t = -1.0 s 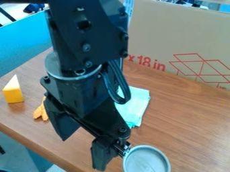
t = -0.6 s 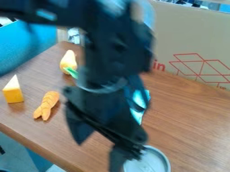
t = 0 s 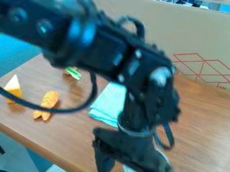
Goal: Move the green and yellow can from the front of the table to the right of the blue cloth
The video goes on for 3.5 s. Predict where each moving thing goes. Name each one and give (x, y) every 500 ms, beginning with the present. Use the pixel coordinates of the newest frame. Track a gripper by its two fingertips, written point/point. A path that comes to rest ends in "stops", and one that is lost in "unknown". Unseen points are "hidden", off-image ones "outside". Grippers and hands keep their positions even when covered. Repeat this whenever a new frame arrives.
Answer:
green and yellow can: (146, 169) (146, 169) (165, 158) (183, 145) (200, 131) (207, 126) stops
black robot gripper: (104, 171)/(143, 171) outside (135, 167)/(173, 171) (149, 151)/(186, 159) (164, 134)/(199, 145) (136, 112)/(174, 128) (104, 103)/(139, 120) (90, 99)/(123, 114)

